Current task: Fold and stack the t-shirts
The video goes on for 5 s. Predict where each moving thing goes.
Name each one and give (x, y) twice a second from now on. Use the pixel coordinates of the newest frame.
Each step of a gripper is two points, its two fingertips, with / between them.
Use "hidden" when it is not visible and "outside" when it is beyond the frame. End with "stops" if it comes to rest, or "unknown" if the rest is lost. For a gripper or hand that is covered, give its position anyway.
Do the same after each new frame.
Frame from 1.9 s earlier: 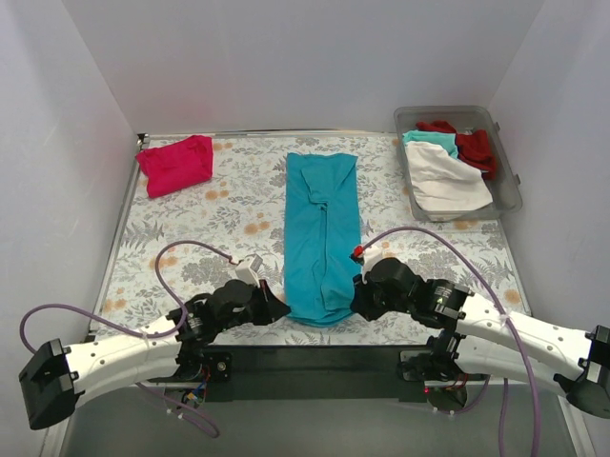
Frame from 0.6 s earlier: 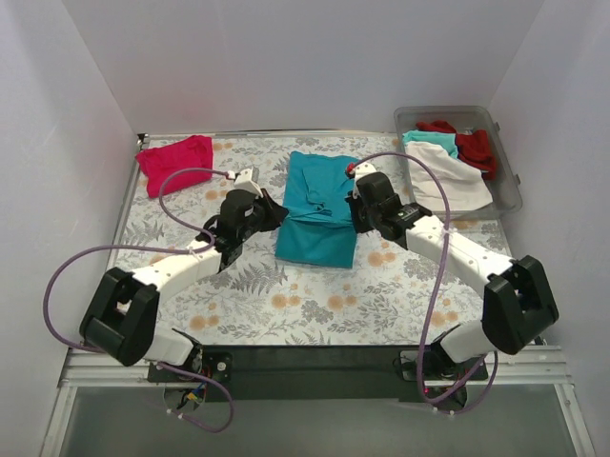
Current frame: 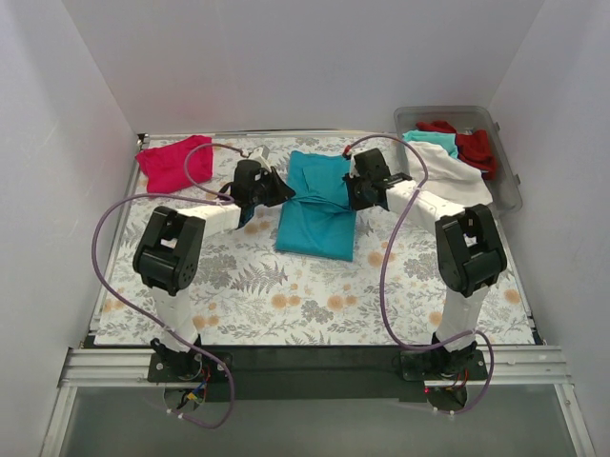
robot's left gripper: (292, 193)/(294, 192) (280, 180)/(292, 175) (275, 222)/(286, 218) (273, 237)/(282, 234) (278, 234)/(285, 232) (281, 241)/(284, 240) (276, 249)/(278, 248) (280, 254)/(285, 253) (286, 254)/(291, 253) stops
robot's right gripper: (350, 205)/(352, 204) (345, 191)/(376, 185) (339, 230)/(368, 222) (337, 246)/(366, 238) (338, 247)/(358, 242) (344, 247)/(347, 246) (351, 253)/(353, 252) (352, 260)/(354, 260) stops

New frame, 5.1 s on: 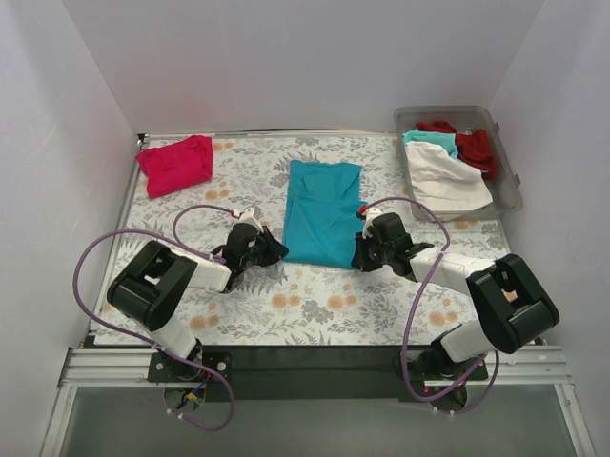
teal t-shirt: (322, 214) (321, 216) (319, 221) (317, 223) (317, 223) (318, 225) (323, 241) (325, 233) (328, 225) (331, 215) (336, 201)
robot's left gripper: (286, 250)/(289, 249) (282, 250)/(284, 249) (278, 262)/(281, 262) (273, 265)/(280, 262) (273, 271)/(281, 268) (282, 274)/(284, 272) (282, 284)/(284, 283) (283, 274)/(285, 274) (296, 232)/(299, 231) (302, 201)/(304, 201) (311, 179)/(313, 179)
robot's right gripper: (351, 263)/(353, 262) (351, 263)/(353, 263) (351, 269)/(353, 268) (347, 271)/(366, 265) (346, 275)/(363, 270) (348, 273)/(352, 271) (348, 294)/(351, 293) (349, 291)/(351, 290) (348, 243)/(351, 242) (361, 221)/(363, 220) (359, 198)/(361, 198)

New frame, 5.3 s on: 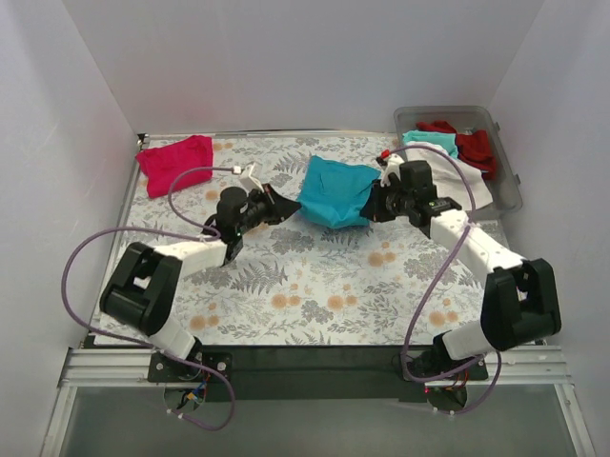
teal t-shirt: (338, 192) (331, 227) (326, 258) (328, 269) (330, 269) (332, 263) (334, 256) (335, 251) stops
robot's left gripper: (299, 205)/(301, 205) (280, 253)/(282, 253) (282, 302)/(284, 301) (296, 274)/(298, 274) (299, 246)/(302, 246) (306, 221)/(309, 221) (309, 207)/(315, 206) (291, 191)/(304, 189) (292, 235)/(310, 233) (291, 247)/(310, 243) (312, 248)/(328, 246)
robot's right gripper: (359, 213)/(361, 213) (355, 261)/(357, 260) (355, 314)/(357, 313) (351, 285)/(353, 283) (358, 260)/(361, 258) (364, 244)/(366, 243) (368, 233)/(377, 231) (363, 212)/(395, 205) (353, 252)/(381, 245) (352, 258)/(380, 253) (349, 257)/(375, 252)

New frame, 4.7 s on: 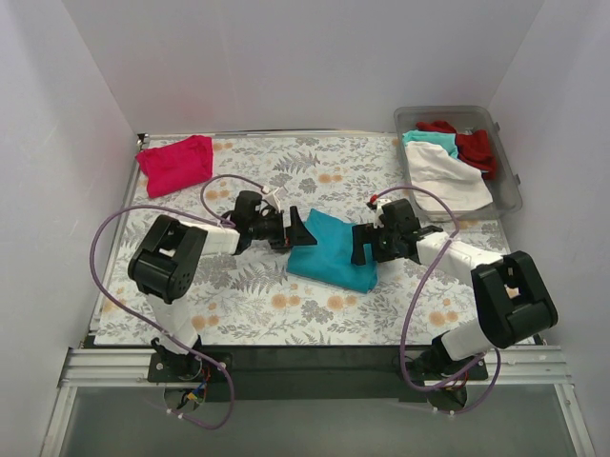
teal t-shirt: (335, 251) (340, 255) (326, 235) (312, 214) (281, 186) (221, 157) (184, 162) (175, 159) (171, 160) (169, 163) (169, 165)
robot's left gripper: (300, 246)/(317, 243) (326, 252)/(342, 253) (336, 261)/(338, 261) (313, 240)/(316, 240) (267, 186)/(271, 186) (214, 154)/(217, 154) (173, 161)/(176, 160) (157, 160)/(159, 159) (149, 172)/(168, 162) (133, 165)/(159, 150) (161, 205)/(189, 184)
robot's right gripper: (352, 260)/(380, 254) (347, 256)/(372, 251) (345, 258)/(369, 252) (351, 262)/(379, 256) (349, 256)/(376, 248) (338, 260)/(363, 246) (331, 273)/(354, 257) (328, 277)/(351, 261) (327, 279)/(350, 262) (326, 280)/(349, 262) (331, 270)/(358, 253)

